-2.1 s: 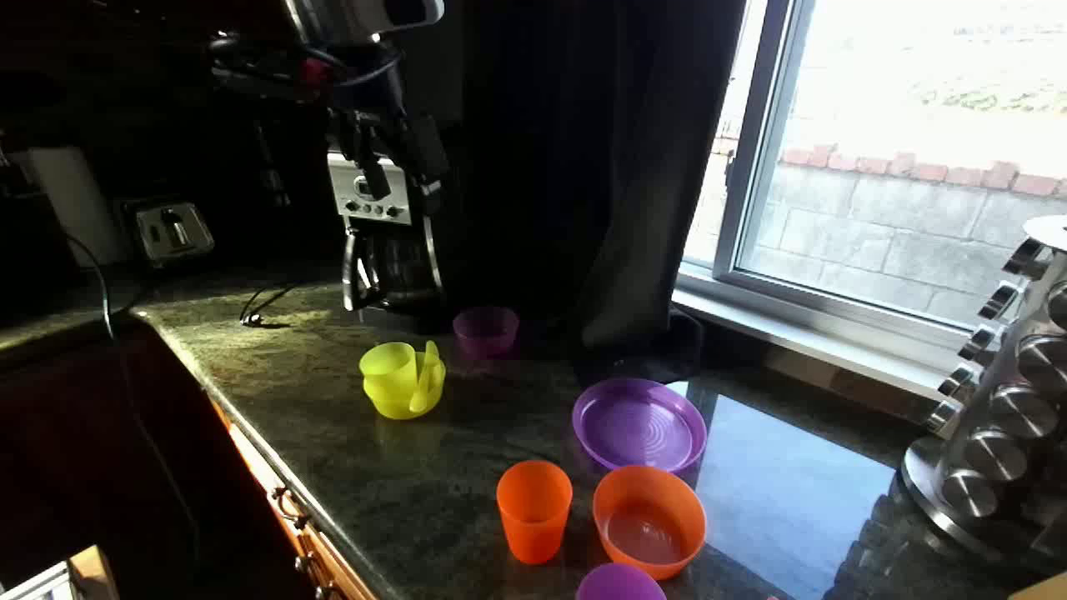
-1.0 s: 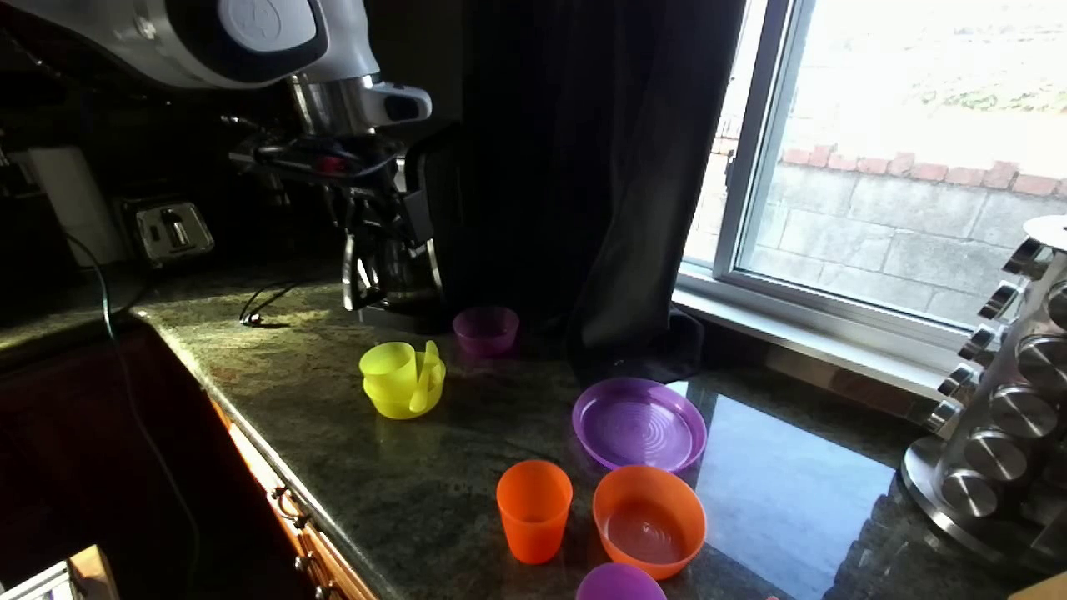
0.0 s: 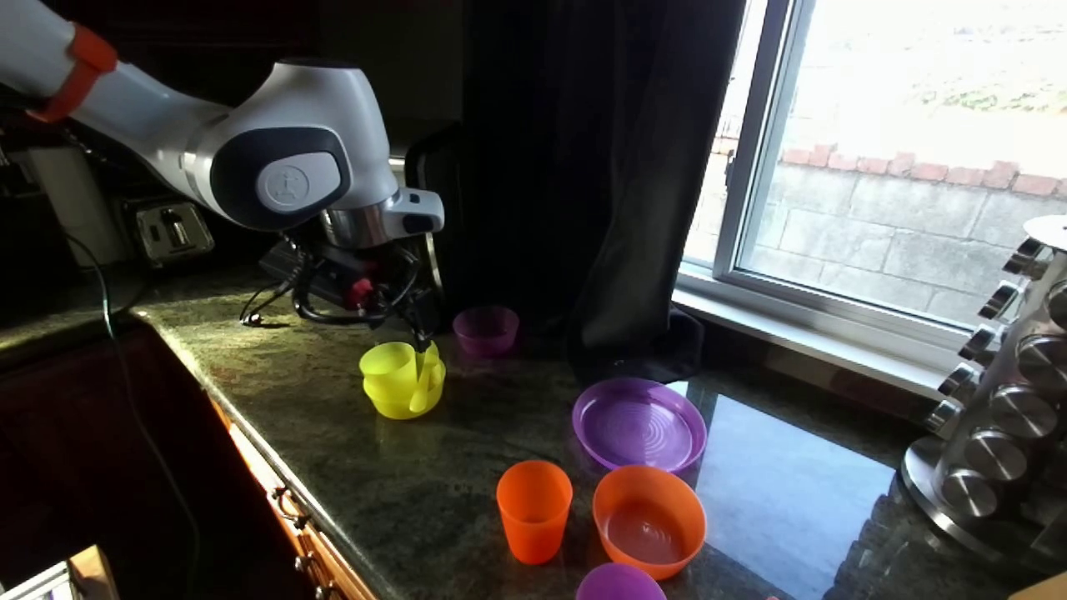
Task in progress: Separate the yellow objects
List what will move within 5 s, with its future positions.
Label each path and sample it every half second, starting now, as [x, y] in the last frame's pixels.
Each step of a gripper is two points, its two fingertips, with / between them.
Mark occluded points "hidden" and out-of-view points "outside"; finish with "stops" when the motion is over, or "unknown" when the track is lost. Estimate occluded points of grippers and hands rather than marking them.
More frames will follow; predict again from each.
yellow cup: [390, 377] [390, 377] [390, 377] [390, 377] [385, 380] [380, 370] [375, 361] [368, 352] [343, 352] [331, 358] [330, 354]
gripper: [424, 346]/[379, 326] [434, 363]/[389, 341] [428, 375]/[389, 356] [416, 383]/[390, 370] [404, 376]/[402, 375] [406, 374]/[404, 373] [405, 362]/[403, 361] [390, 349]/[388, 348] [364, 348]/[362, 348] [349, 353]/[347, 352] [352, 359]/[350, 358]

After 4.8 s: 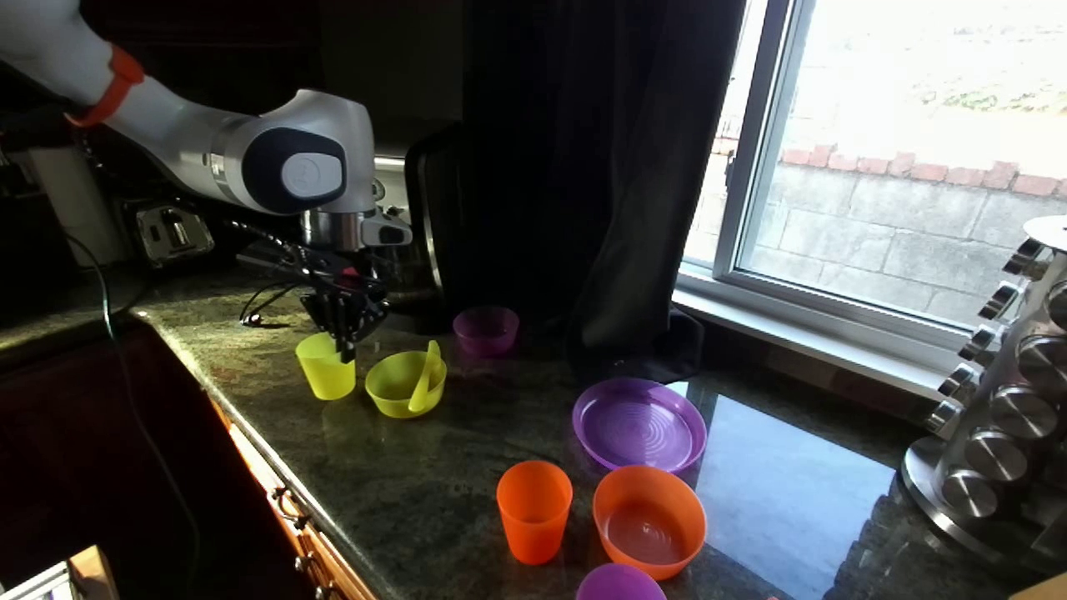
yellow cup: [327, 365] [335, 336] [350, 311] [407, 319] [440, 357] [453, 400] [461, 422] stops
gripper: [350, 359]/[348, 359] [342, 345]/[340, 344] [373, 304]/[371, 304] [427, 316]/[425, 314] [469, 364]/[468, 363] [475, 415]/[473, 413] [478, 429]/[476, 427] [493, 423]/[469, 397] [497, 386]/[455, 354] [458, 340]/[405, 326] [444, 349]/[384, 345]

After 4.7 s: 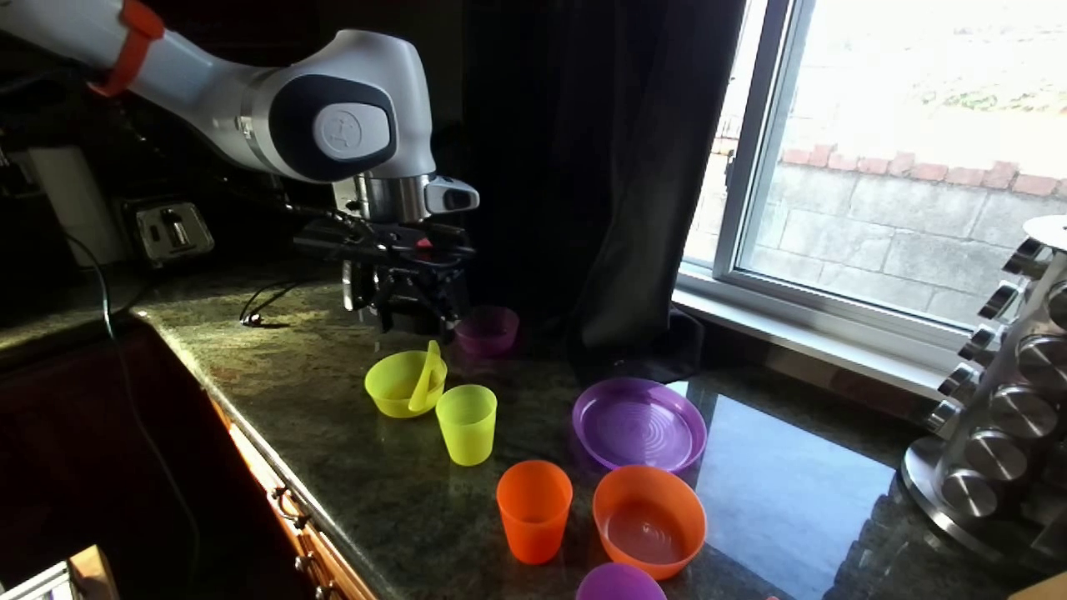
yellow plastic knife: [427, 377] [427, 377] [427, 377] [425, 375] [421, 371] [417, 366] [418, 359] [434, 345] [462, 343] [493, 365] [504, 393]
gripper: [448, 342]/[391, 332] [447, 353]/[387, 351] [448, 357]/[387, 356] [442, 374]/[383, 370] [432, 376]/[386, 371] [423, 378]/[404, 376] [419, 371]/[414, 370] [437, 353]/[432, 352] [473, 348]/[468, 347] [510, 368]/[504, 367] [519, 395]/[513, 393]

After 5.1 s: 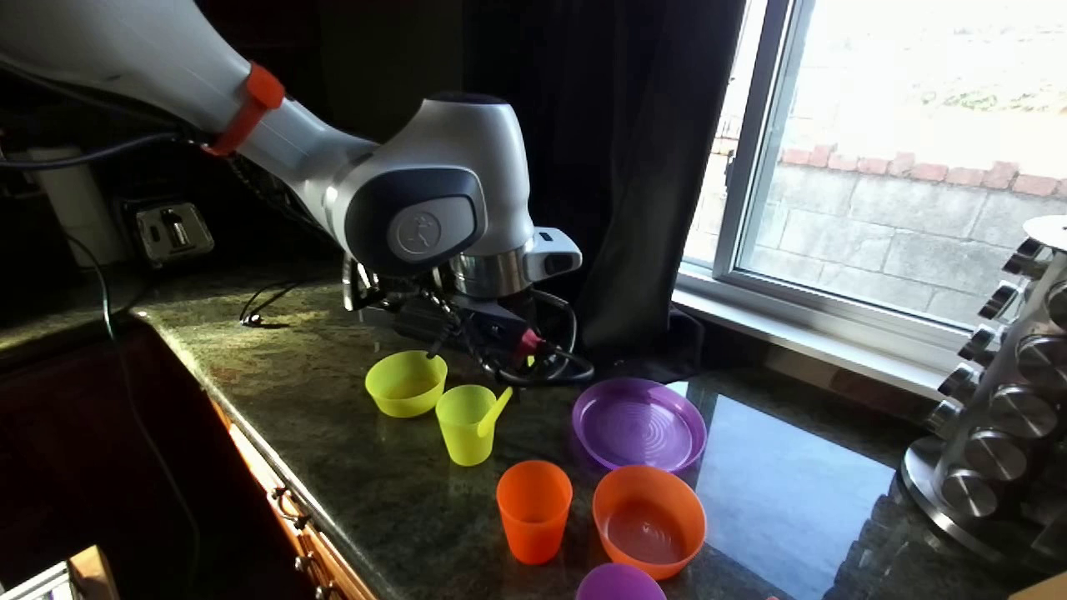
yellow cup: [467, 423] [468, 423] [470, 423] [464, 422] [457, 421] [449, 420] [441, 419] [431, 423] [430, 423] [418, 421] [415, 419]
yellow plastic knife: [505, 397] [509, 417] [514, 437] [507, 431] [500, 425] [491, 417] [485, 410] [491, 412] [488, 429] [478, 444] [475, 448]
gripper: [520, 398]/[515, 397] [524, 424]/[518, 422] [525, 437]/[520, 435] [529, 441]/[523, 439] [508, 423]/[502, 422] [486, 408]/[481, 406] [496, 413]/[491, 411] [497, 412]/[492, 410] [497, 434]/[492, 432] [501, 440]/[472, 431] [519, 430]/[460, 411]

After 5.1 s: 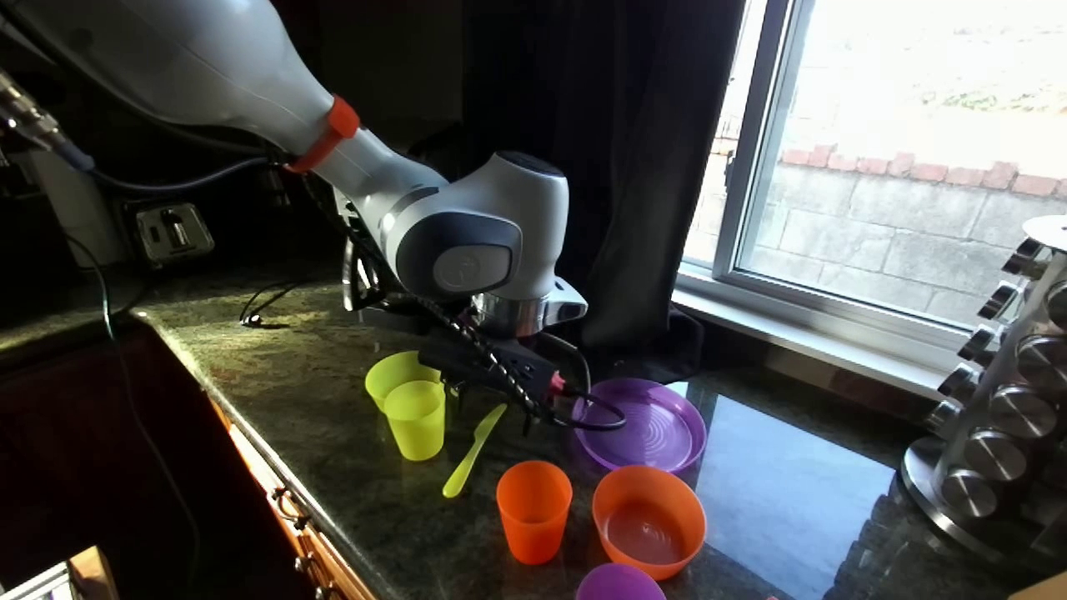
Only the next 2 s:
gripper: [525, 430]/[465, 410] [527, 412]/[466, 387] [488, 364]/[435, 331] [427, 339]/[387, 311] [416, 343]/[381, 317]

